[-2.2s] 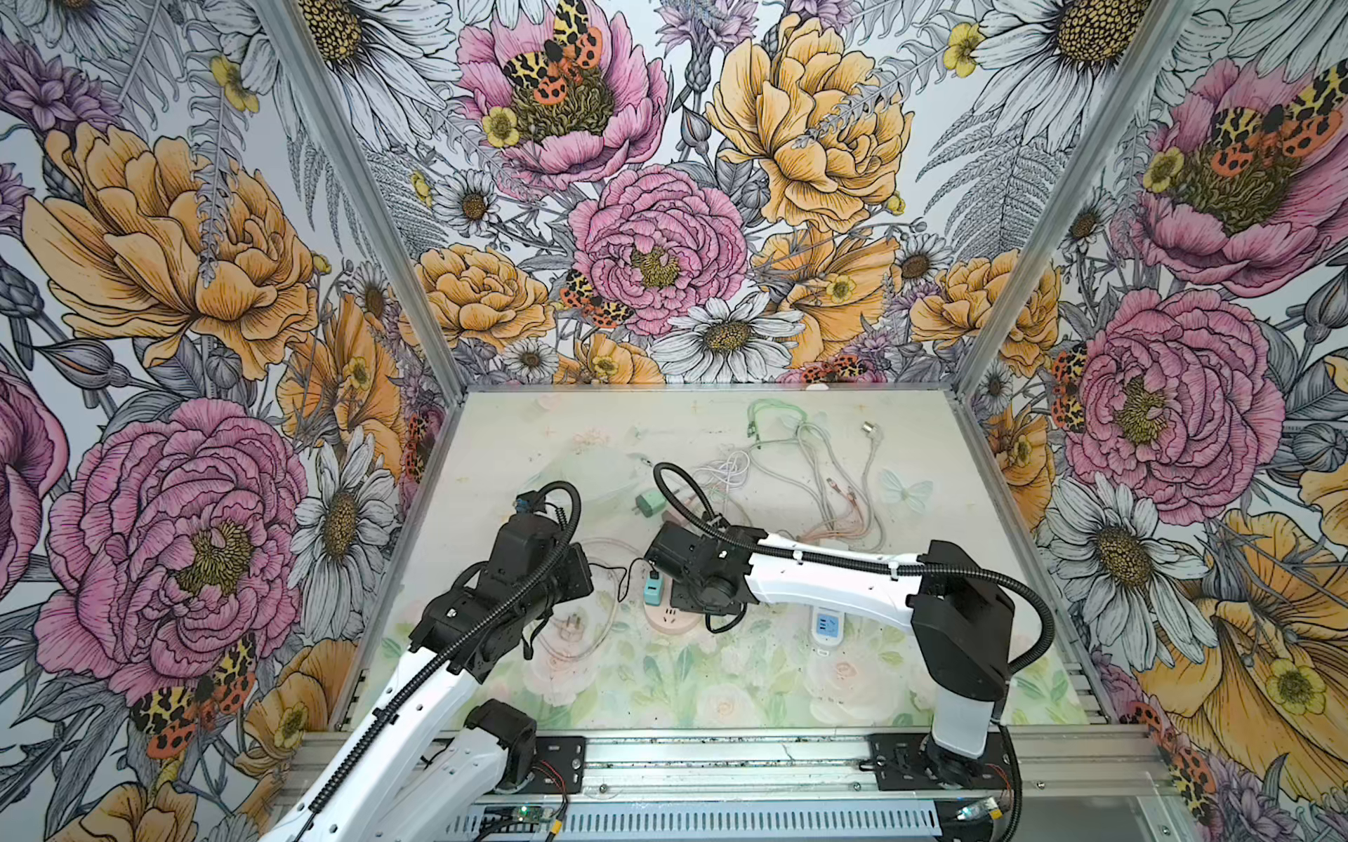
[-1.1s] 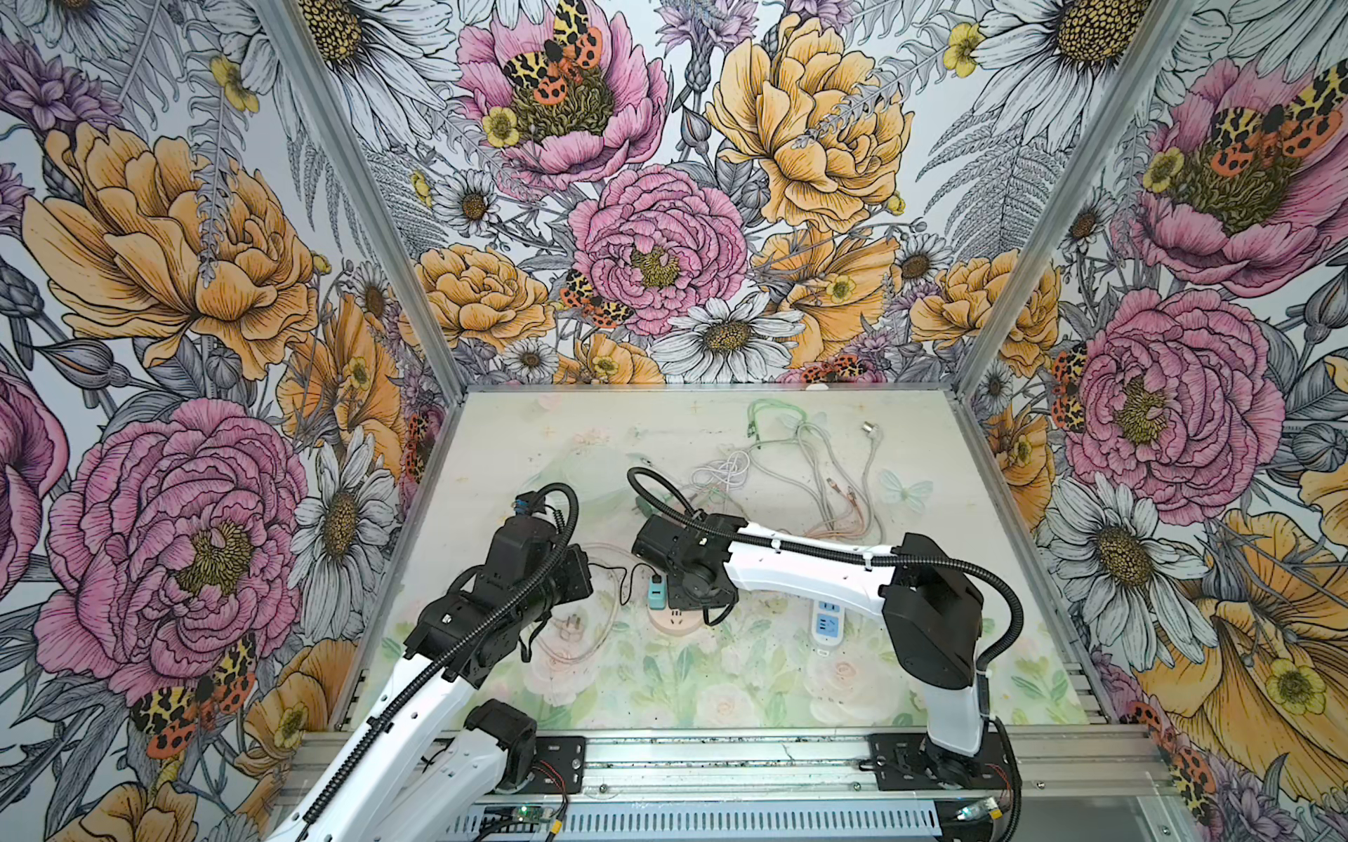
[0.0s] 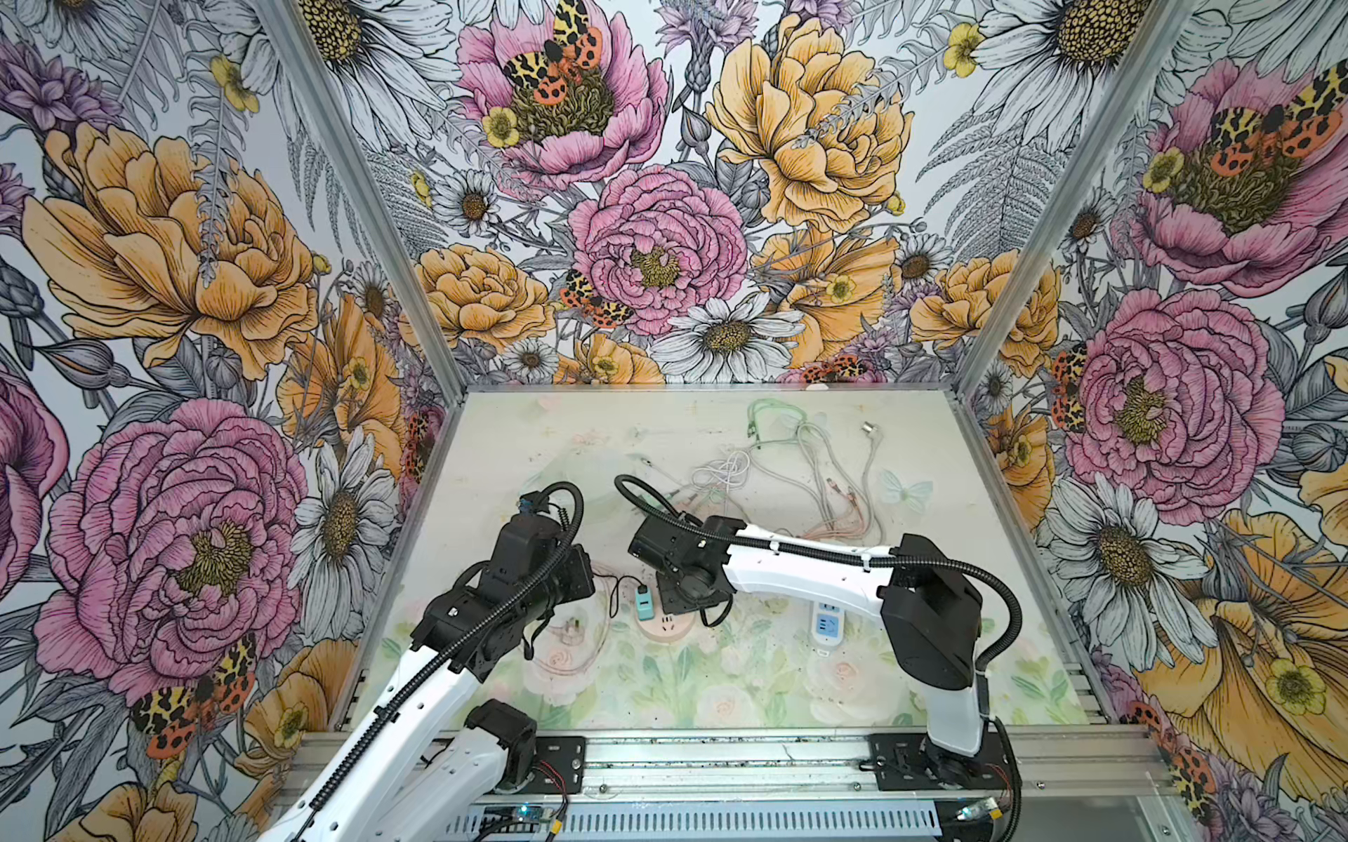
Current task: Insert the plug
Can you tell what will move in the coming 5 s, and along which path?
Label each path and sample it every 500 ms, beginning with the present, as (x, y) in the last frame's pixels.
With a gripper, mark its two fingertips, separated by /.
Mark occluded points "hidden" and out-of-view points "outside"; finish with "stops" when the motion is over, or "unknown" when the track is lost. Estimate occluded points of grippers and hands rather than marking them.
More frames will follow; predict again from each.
left gripper: (565, 587)/(588, 583) (565, 587)/(588, 583) (565, 587)/(588, 583) (566, 587)/(589, 583) (568, 587)/(591, 583) (611, 560)/(636, 560) (688, 511)/(713, 513) (709, 501)/(736, 504) (706, 505)/(733, 507) (700, 511)/(727, 513) (693, 508)/(721, 510)
right gripper: (672, 592)/(674, 610) (672, 594)/(674, 613) (671, 594)/(674, 614) (684, 592)/(689, 619) (724, 583)/(732, 614) (814, 537)/(817, 564) (837, 507)/(839, 532) (809, 511)/(817, 532) (785, 516)/(795, 535) (764, 522)/(774, 539) (759, 540)/(767, 551)

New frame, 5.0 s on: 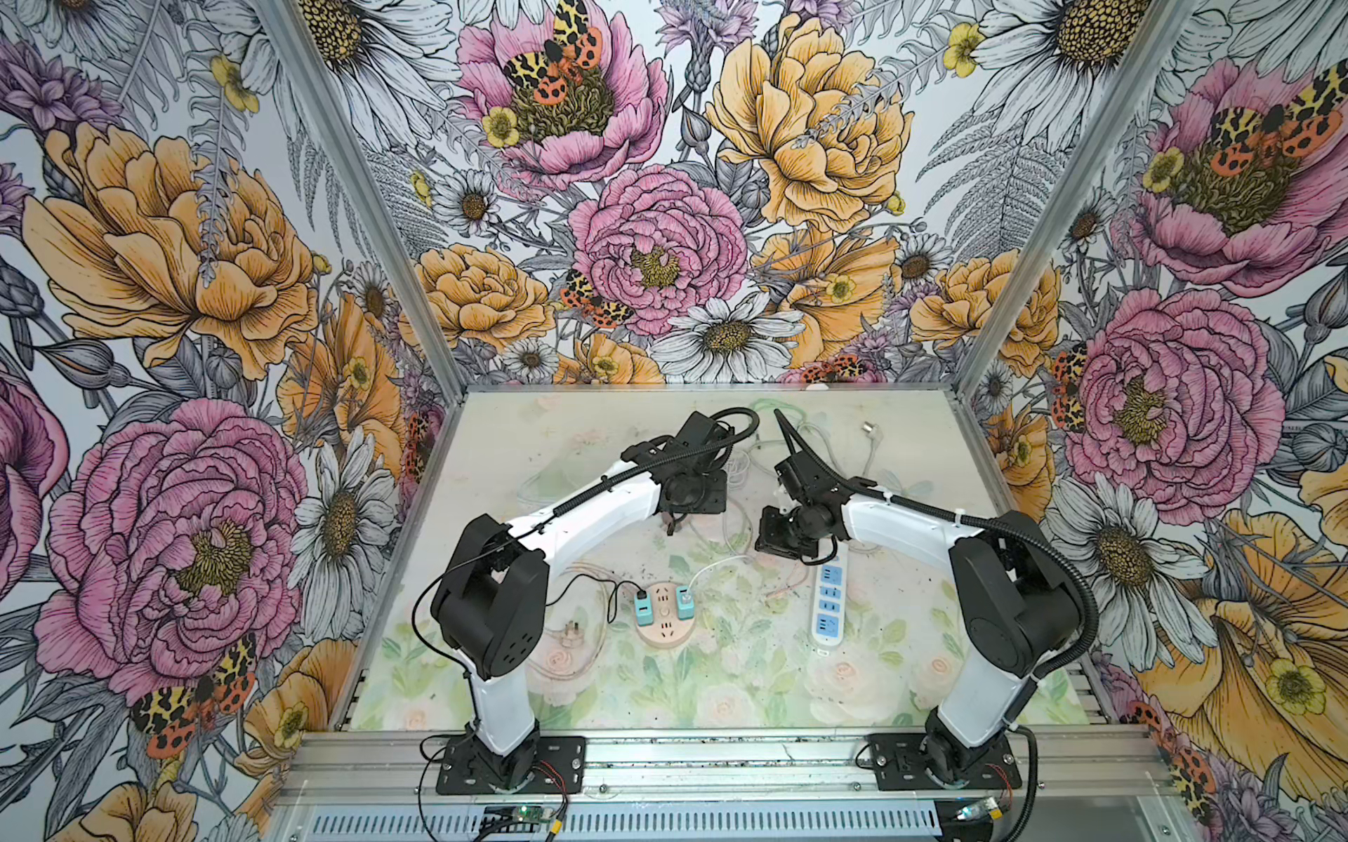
pink cable bundle: (784, 552) (796, 537) (811, 526) (817, 522) (817, 522) (819, 524) (819, 524) (821, 524) (838, 512) (867, 502) (889, 501)
left gripper: (693, 507)/(720, 509) (685, 507)/(712, 509) (674, 516)/(700, 521) (670, 521)/(695, 529) (671, 521)/(694, 530) (679, 525)/(698, 536) (682, 524)/(699, 535) (687, 520)/(704, 530) (708, 493)/(725, 503) (721, 496)/(738, 506) (737, 516)/(754, 526)
right gripper: (758, 541)/(767, 552) (784, 495)/(788, 505) (802, 481)/(806, 492) (809, 476)/(813, 486) (811, 477)/(815, 487) (813, 481)/(817, 492) (813, 484)/(817, 495) (815, 484)/(819, 495) (830, 461)/(834, 472) (861, 449)/(866, 459) (887, 446)/(891, 457)

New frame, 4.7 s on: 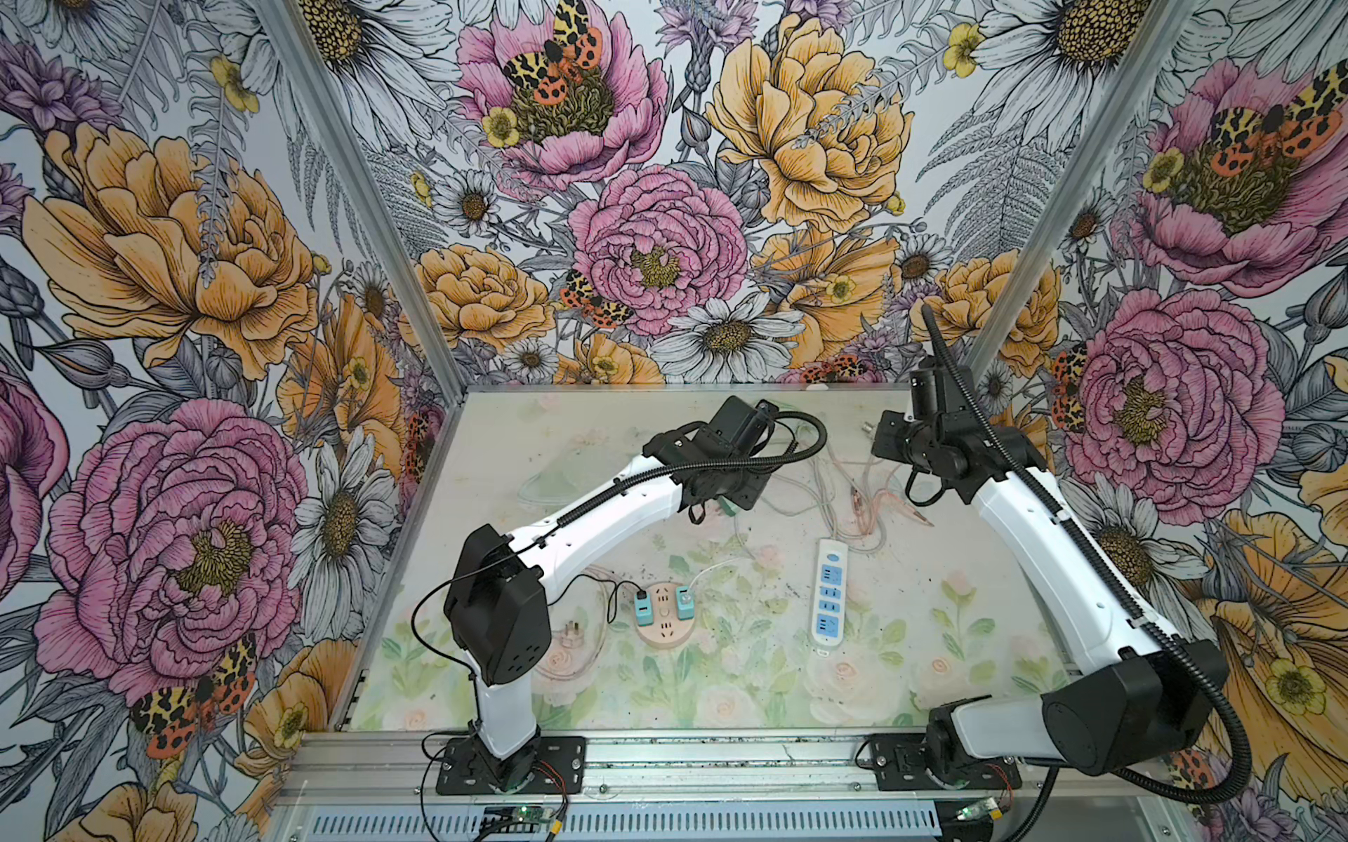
pink cable bundle: (878, 499) (891, 509) (892, 525) stops
left gripper: (727, 497)/(744, 507) (749, 528)/(766, 538) (769, 544)/(786, 554) (776, 537)/(793, 548) (783, 529)/(801, 539) (790, 520)/(809, 530) (770, 516)/(790, 527) (731, 507)/(750, 518) (735, 514)/(752, 525) (735, 507)/(750, 516) (734, 475)/(751, 483)
right gripper: (874, 444)/(878, 455) (888, 461)/(893, 472) (891, 492)/(895, 502) (890, 505)/(895, 516) (889, 511)/(893, 523) stops

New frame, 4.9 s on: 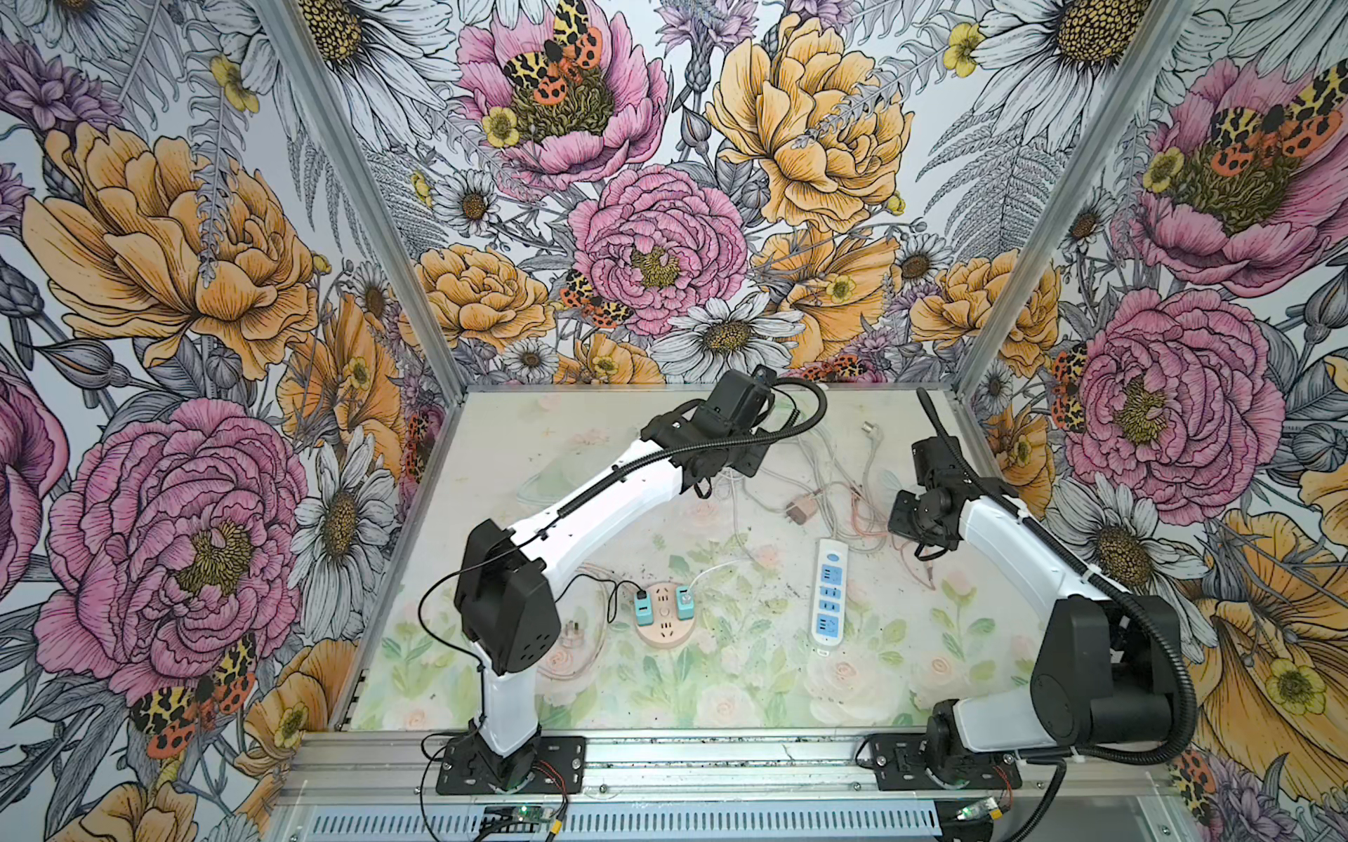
left gripper: (735, 465)/(752, 474) (731, 512)/(748, 520) (775, 547)/(790, 558) (795, 538)/(806, 550) (806, 534)/(813, 550) (813, 530)/(817, 547) (812, 528)/(817, 550) (813, 542)/(822, 566) (817, 581)/(833, 598) (821, 620)/(845, 629) (823, 622)/(852, 630)
right gripper: (889, 518)/(895, 535) (876, 493)/(883, 512) (876, 450)/(885, 476) (849, 492)/(858, 514) (821, 523)/(825, 543) (816, 528)/(821, 547) (816, 529)/(820, 546) (833, 527)/(838, 543) (872, 518)/(878, 533) (911, 509)/(919, 523) (913, 513)/(921, 528)

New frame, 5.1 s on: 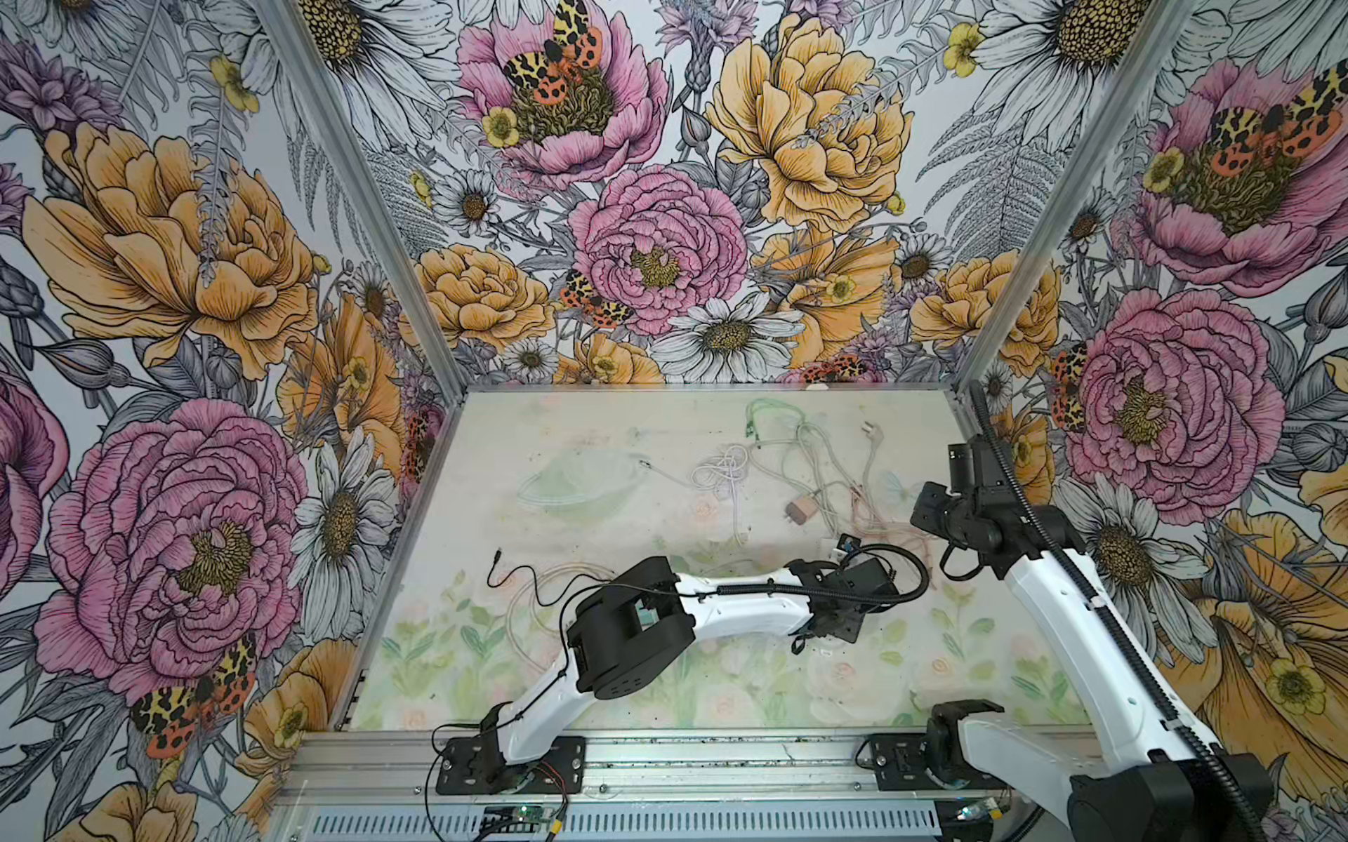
white and blue power strip: (830, 592) hidden hidden hidden (788, 577) stops
left gripper: (823, 621)/(853, 629) (802, 609)/(832, 616) (781, 606)/(811, 613) (726, 572)/(754, 577) (676, 546)/(702, 549) (652, 549)/(677, 551) (645, 556)/(671, 558) stops
right gripper: (912, 514)/(920, 528) (908, 514)/(916, 529) (891, 520)/(899, 535) (849, 541)/(858, 556) (798, 568)/(806, 584) (761, 590)/(770, 607) (757, 594)/(766, 610) stops

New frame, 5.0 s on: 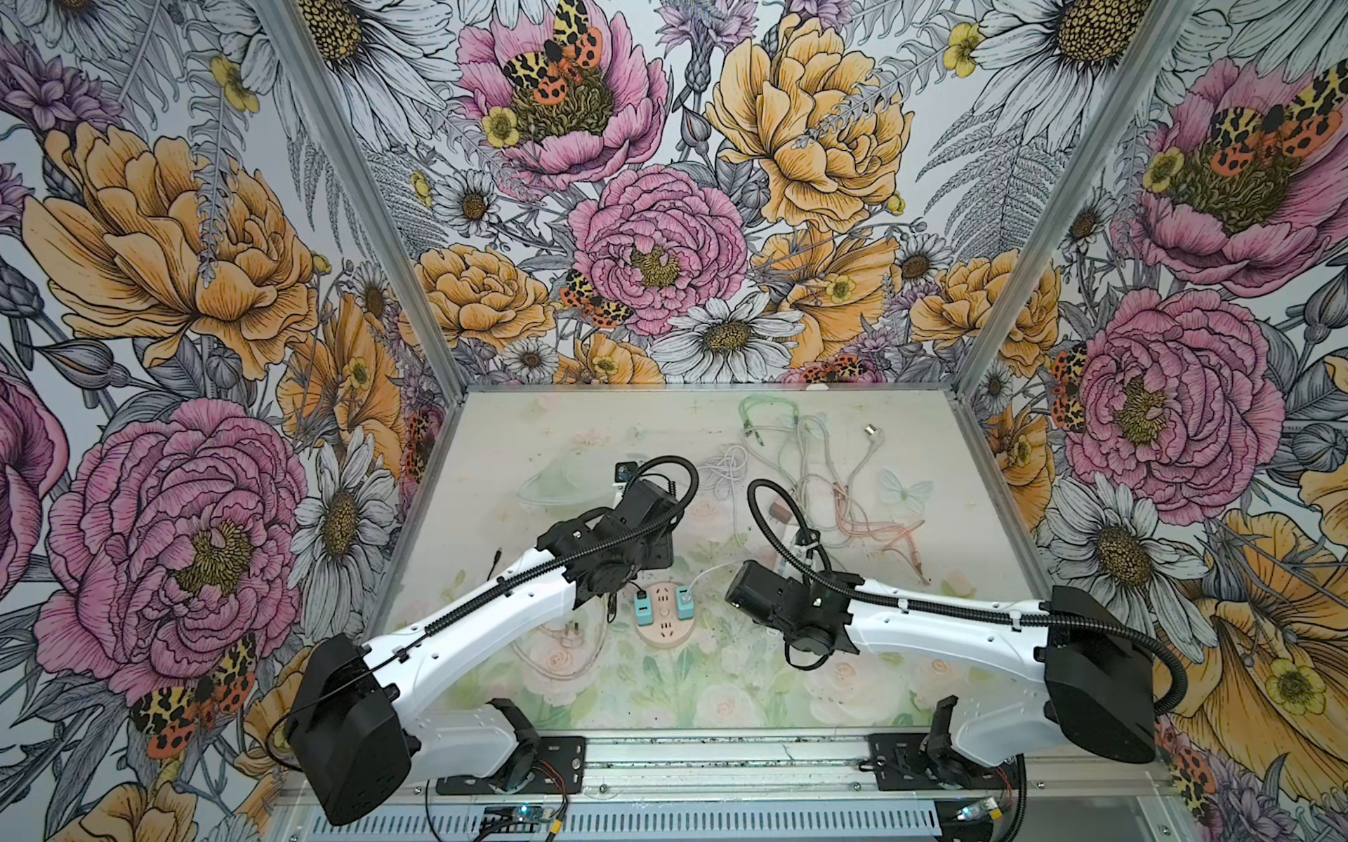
left gripper: (642, 562)/(668, 564) (642, 562)/(668, 564) (642, 562)/(668, 564) (638, 566)/(663, 566) (638, 563)/(663, 563) (640, 557)/(665, 557) (643, 557)/(668, 557) (643, 557)/(669, 557) (641, 556)/(666, 556) (659, 540)/(684, 542) (690, 514)/(715, 518)
right gripper: (754, 600)/(762, 617) (750, 602)/(758, 619) (744, 602)/(752, 619) (744, 602)/(752, 619) (745, 600)/(754, 617) (749, 602)/(757, 620) (750, 603)/(758, 627) (759, 613)/(767, 639) (775, 628)/(782, 655) (810, 599)/(816, 625) (857, 540)/(864, 565)

